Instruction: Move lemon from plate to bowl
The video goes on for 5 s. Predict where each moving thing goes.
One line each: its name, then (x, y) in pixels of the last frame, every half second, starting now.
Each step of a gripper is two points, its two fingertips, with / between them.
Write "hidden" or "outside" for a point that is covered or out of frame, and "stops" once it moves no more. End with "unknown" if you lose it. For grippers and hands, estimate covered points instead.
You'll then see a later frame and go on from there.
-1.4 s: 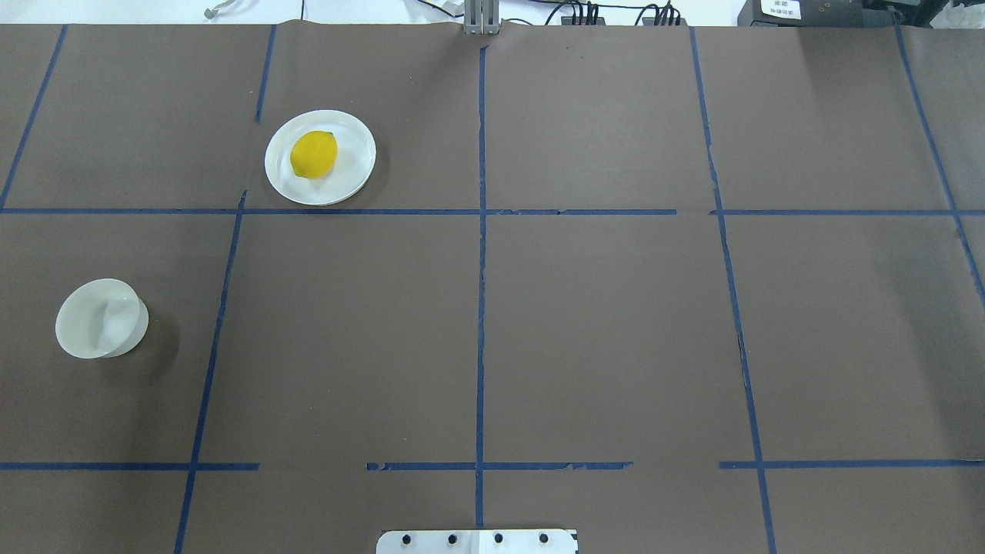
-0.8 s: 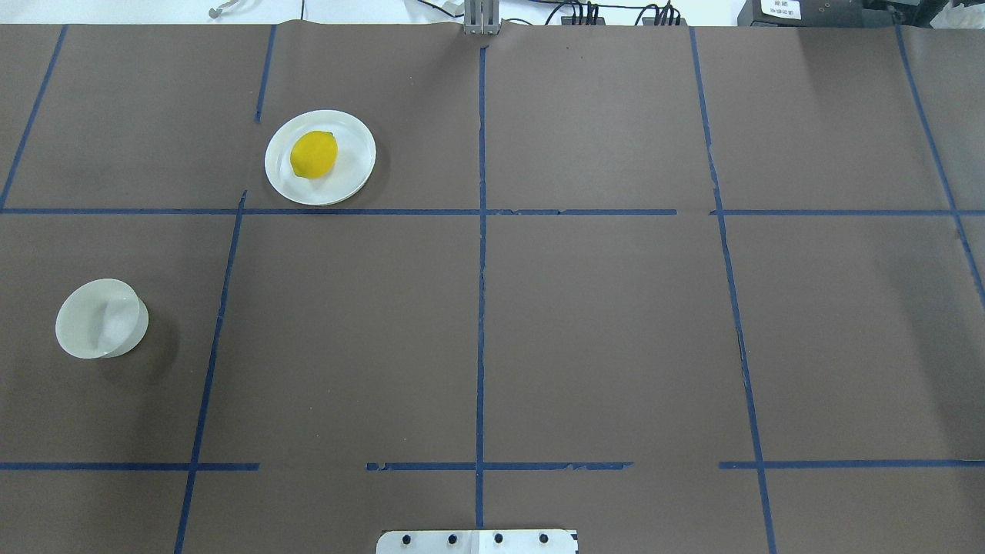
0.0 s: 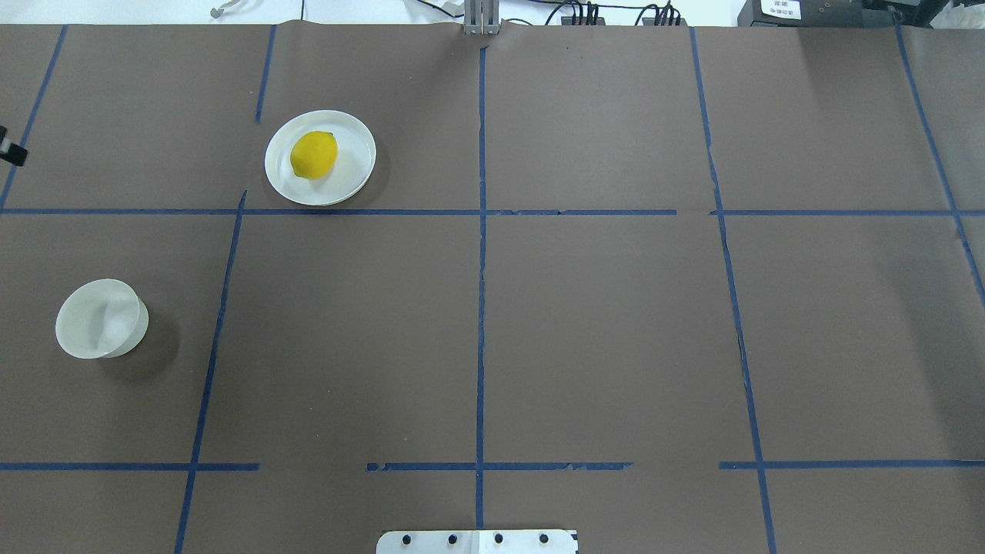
yellow lemon: (314, 154) (314, 154) (314, 154) (314, 154) (314, 154) (314, 154) (312, 151) (289, 146) (235, 164) (167, 221) (99, 279)
robot's left gripper: outside/(15, 159) (112, 158)/(171, 160) (205, 134)/(262, 131) (260, 130)/(313, 128) (280, 143)/(331, 143) (288, 153)/(339, 152) (299, 153)/(341, 153) (285, 134)/(322, 133) (218, 152)/(259, 152) (107, 221)/(150, 221) (63, 275)/(106, 270)

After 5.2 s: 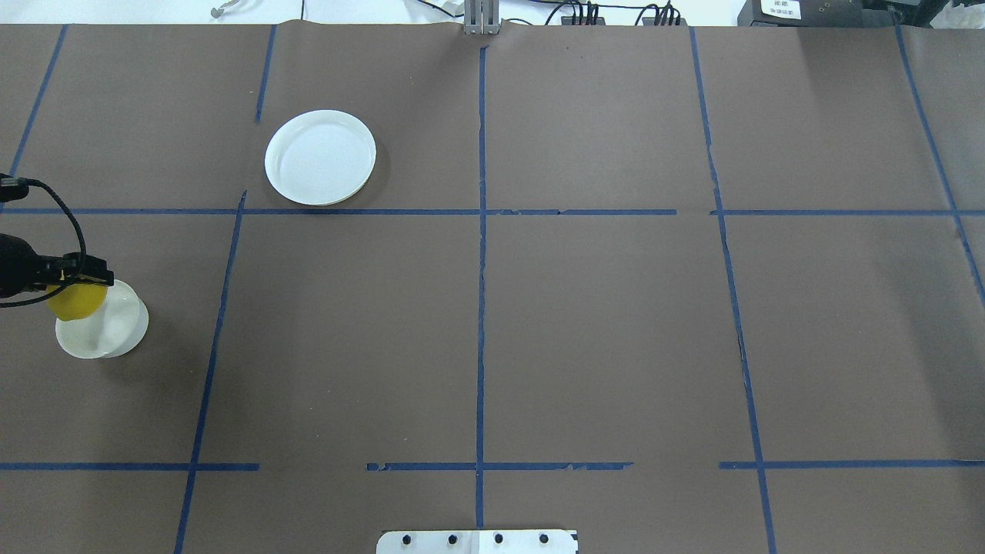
yellow lemon: (77, 297) (86, 303) (95, 309) (102, 314) stops
robot's left gripper: (67, 283)/(109, 278) (73, 291)/(116, 286) (60, 295)/(117, 292) (24, 256)/(81, 265) outside outside outside stops

